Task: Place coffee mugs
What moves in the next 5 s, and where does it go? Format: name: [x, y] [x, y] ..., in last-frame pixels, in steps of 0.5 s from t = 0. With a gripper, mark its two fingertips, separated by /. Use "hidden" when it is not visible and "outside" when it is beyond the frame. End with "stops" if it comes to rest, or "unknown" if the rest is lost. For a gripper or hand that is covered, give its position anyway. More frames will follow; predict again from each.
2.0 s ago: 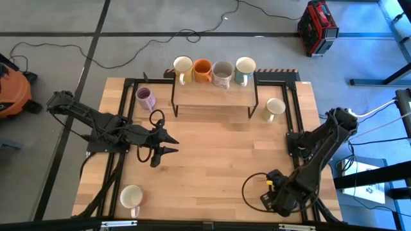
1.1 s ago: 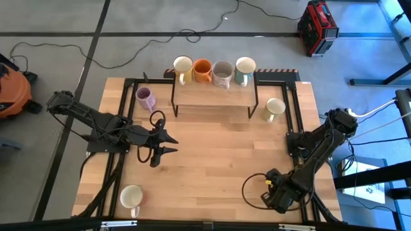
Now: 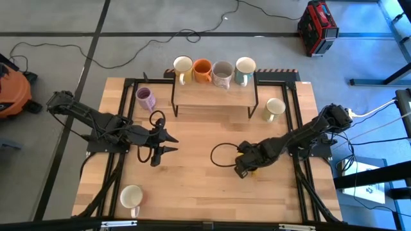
mustard yellow mug: [254, 160] [252, 158] [252, 157] [252, 157] [252, 157] [252, 157] [252, 157] [252, 156] [251, 156] [249, 159] [244, 146]
robot's right gripper: [245, 163]/[245, 163] [242, 163]/[245, 161] [242, 158]/[247, 153] [252, 170]/[255, 163] [258, 183]/[260, 176] [255, 179]/[256, 172] [246, 177]/[249, 170] [244, 174]/[245, 170] [244, 173]/[244, 172] [243, 178]/[243, 178] [236, 174]/[236, 173]

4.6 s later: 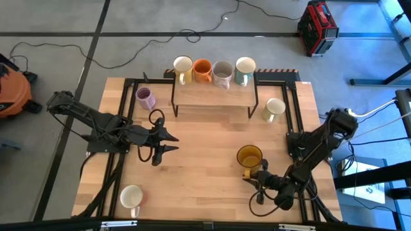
mustard yellow mug: [249, 160] [242, 143] [235, 126] [237, 106] [240, 96] [241, 94] [243, 93] stops
robot's right gripper: [243, 178]/[243, 177] [235, 171]/[235, 171] [229, 148]/[229, 147] [228, 124]/[228, 123] [230, 113]/[230, 112] [231, 111]/[231, 110] [232, 109]/[232, 108] [232, 109]/[233, 107] [232, 109]/[235, 106] stops

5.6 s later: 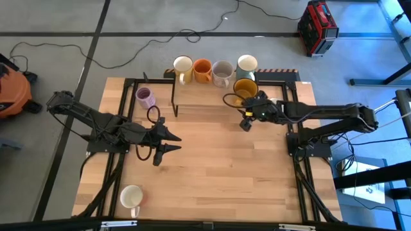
robot's right gripper: [238, 109]/[241, 104] [246, 118]/[249, 113] [258, 126]/[261, 121] [271, 123]/[275, 118] [273, 125]/[278, 121] [273, 119]/[280, 114] [272, 116]/[277, 111] [268, 118]/[273, 112] [266, 119]/[269, 113] [267, 117]/[268, 115] [267, 118]/[267, 118]

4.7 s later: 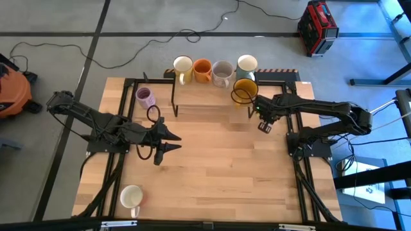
cream mug: hidden hidden hidden hidden [247, 139] [244, 143] [242, 146] hidden hidden [242, 147] [242, 147]
robot's right gripper: [267, 118]/[267, 117] [267, 118]/[267, 117] [268, 113]/[268, 113] [265, 127]/[265, 127] [250, 141]/[250, 141] [243, 152]/[243, 152] [241, 157]/[241, 155] [238, 159]/[238, 151] [240, 150]/[241, 143] [251, 157]/[252, 149] [252, 165]/[253, 159]

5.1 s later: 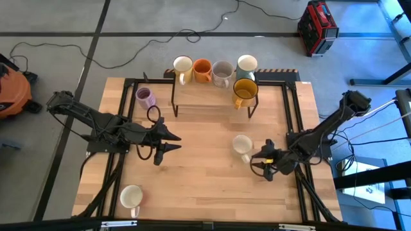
cream mug: [242, 147] [242, 147] [242, 148] [239, 150] [235, 149] [225, 134] [219, 108] [220, 101] [221, 95] [222, 90] [222, 90]
robot's right gripper: [251, 165]/[252, 159] [246, 166]/[247, 159] [241, 167]/[242, 162] [240, 168]/[240, 167] [233, 168]/[233, 168] [220, 154]/[220, 154] [211, 126]/[211, 126] [212, 110]/[212, 110] [213, 105]/[213, 105] stops

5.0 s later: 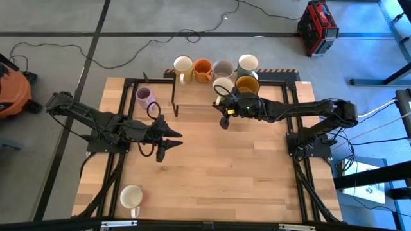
robot's left gripper: [183, 137]/[183, 143] [183, 137]/[183, 143] [183, 137]/[183, 143] [183, 136]/[183, 143] [183, 135]/[183, 141] [186, 136]/[187, 141] [170, 127]/[173, 132] [147, 113]/[152, 117] [144, 97]/[149, 100] [146, 97]/[151, 100] [149, 100]/[152, 102]
robot's right gripper: [213, 104]/[213, 103] [213, 105]/[215, 102] [216, 108]/[219, 102] [220, 111]/[223, 105] [229, 122]/[230, 116] [232, 145]/[232, 138] [235, 151]/[235, 144] [233, 144]/[235, 137] stops

